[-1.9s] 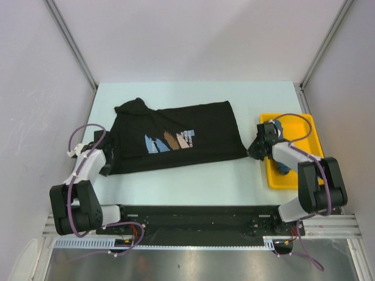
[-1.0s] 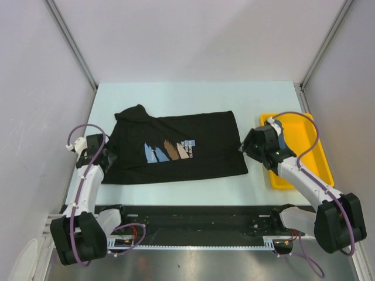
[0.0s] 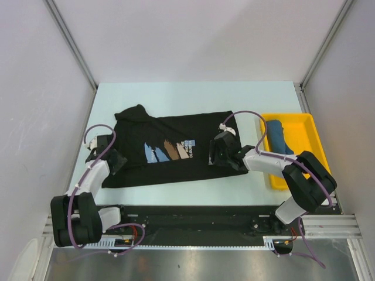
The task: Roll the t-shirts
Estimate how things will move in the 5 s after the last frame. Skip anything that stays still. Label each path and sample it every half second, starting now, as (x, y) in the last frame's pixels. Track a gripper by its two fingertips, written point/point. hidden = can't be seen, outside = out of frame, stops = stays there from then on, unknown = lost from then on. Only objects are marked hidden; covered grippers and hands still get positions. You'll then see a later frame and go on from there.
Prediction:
robot's left gripper: (118, 168)/(123, 163) (128, 159)/(128, 159) (140, 143)/(140, 143) (149, 144)/(152, 143) (138, 119)/(147, 114) (127, 108)/(134, 104) (131, 102)/(139, 98) (137, 105)/(143, 101) (137, 105)/(141, 103) (139, 105)/(139, 105) (140, 104)/(140, 104)
robot's right gripper: (209, 160)/(220, 161) (209, 159)/(220, 159) (212, 155)/(222, 155) (211, 153)/(222, 154) (211, 124)/(223, 127) (215, 112)/(225, 115) (223, 105)/(231, 110) (228, 104)/(236, 109) (230, 106)/(239, 111) (231, 110)/(236, 112) (232, 112)/(233, 112)

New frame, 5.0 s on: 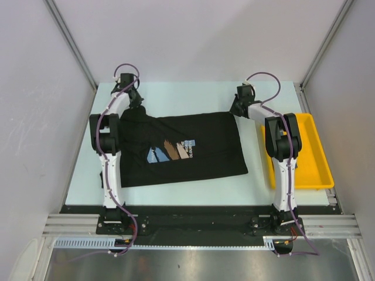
black printed t-shirt: (172, 150) (172, 149) (172, 150) (173, 155) stops
robot's left gripper: (140, 104)/(140, 104) (138, 94)/(138, 94) (137, 115)/(137, 115) (129, 128)/(129, 128) (130, 149)/(130, 149) (134, 156)/(134, 156) (134, 155)/(134, 155) (132, 151)/(132, 151) (130, 154)/(130, 154) (132, 157)/(132, 157) (132, 157)/(132, 157)
robot's right gripper: (232, 112)/(233, 112) (233, 112)/(233, 112) (237, 113)/(237, 113) (238, 114)/(238, 114) (237, 131)/(240, 132) (236, 133)/(245, 137) (233, 135)/(237, 137) (237, 137)/(237, 137) (244, 142)/(244, 142) (241, 141)/(246, 144) (237, 143)/(240, 145)

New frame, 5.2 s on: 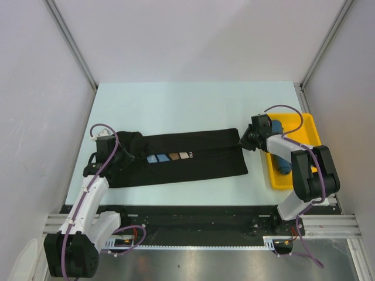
robot's left gripper: (132, 157)/(132, 157) (128, 158)/(128, 158) (130, 167)/(130, 167) (124, 155)/(130, 149) (132, 139)/(140, 134) (136, 149)/(138, 149) (122, 160)/(122, 160) (119, 165)/(119, 165) stops
robot's right gripper: (238, 143)/(239, 144) (244, 142)/(244, 142) (242, 144)/(243, 144) (237, 136)/(248, 139) (213, 129)/(222, 131) (192, 134)/(201, 135) (173, 146)/(181, 146) (143, 176)/(150, 173) (132, 178)/(139, 175) (139, 174)/(142, 172) (147, 166)/(147, 166)

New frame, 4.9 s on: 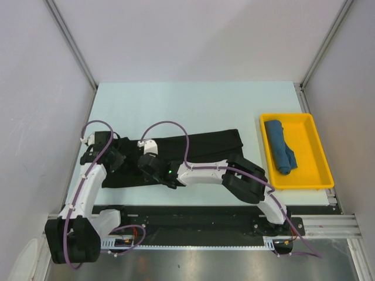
robot's left gripper: (119, 163)/(119, 163) (121, 165)/(121, 165) (113, 165)/(122, 155) (119, 164)/(126, 157) (129, 175)/(137, 169) (131, 185)/(137, 180) (112, 167)/(123, 152) (112, 176)/(120, 158) (124, 189)/(130, 171) (122, 183)/(125, 173) (120, 157)/(121, 156)
robot's right gripper: (146, 170)/(146, 170) (153, 159)/(153, 159) (158, 163)/(158, 163) (160, 167)/(164, 165) (157, 166)/(159, 165) (159, 168)/(160, 168) (163, 152)/(170, 149) (191, 149)/(199, 147) (200, 146)/(208, 146) (208, 145)/(215, 145) (215, 144)/(221, 144)

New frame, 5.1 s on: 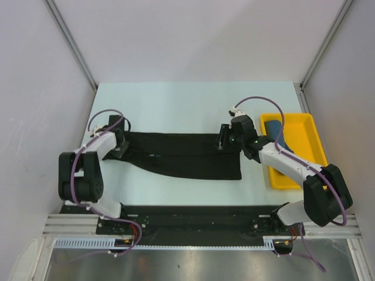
black printed t-shirt: (177, 154) (179, 142) (176, 137) (174, 136) (173, 136) (173, 136) (173, 136) (173, 137) (173, 139) (167, 147) (166, 149)
robot's left gripper: (121, 155)/(122, 154) (133, 108)/(133, 108) (124, 115)/(126, 113) (110, 121)/(119, 112) (114, 118)/(120, 112) (114, 117)/(119, 112) (114, 112)/(115, 110) (111, 116)/(116, 111) (113, 115)/(113, 115) (105, 123)/(105, 123) (97, 124)/(106, 116)
robot's right gripper: (215, 144)/(222, 144) (217, 142)/(223, 143) (210, 149)/(217, 149) (211, 156)/(221, 156) (199, 178)/(208, 177) (198, 184)/(207, 183) (202, 185)/(202, 184) (204, 187)/(204, 187) (205, 189)/(205, 189) (204, 195)/(204, 195) (203, 193)/(214, 191)

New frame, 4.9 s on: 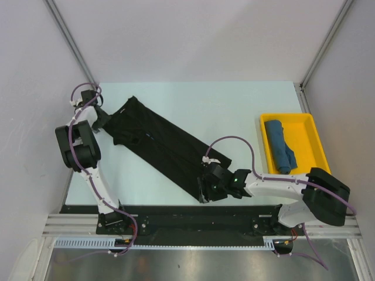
robot's left gripper: (99, 131)/(106, 124) (115, 96)/(126, 90) (129, 102)/(138, 99) (133, 101)/(138, 99) (134, 99)/(134, 99) (132, 98)/(135, 97) (112, 116)/(119, 110) (109, 144)/(112, 139) (109, 147)/(113, 142) (110, 145)/(113, 141) (113, 146)/(116, 142)
robot's right gripper: (200, 200)/(211, 198) (222, 166)/(232, 168) (230, 156)/(238, 159) (227, 157)/(234, 159) (229, 160)/(230, 160) (233, 161)/(233, 161) (225, 150)/(232, 152) (159, 129)/(164, 128) (138, 137)/(142, 136) (140, 138)/(145, 138) (142, 140)/(143, 140)

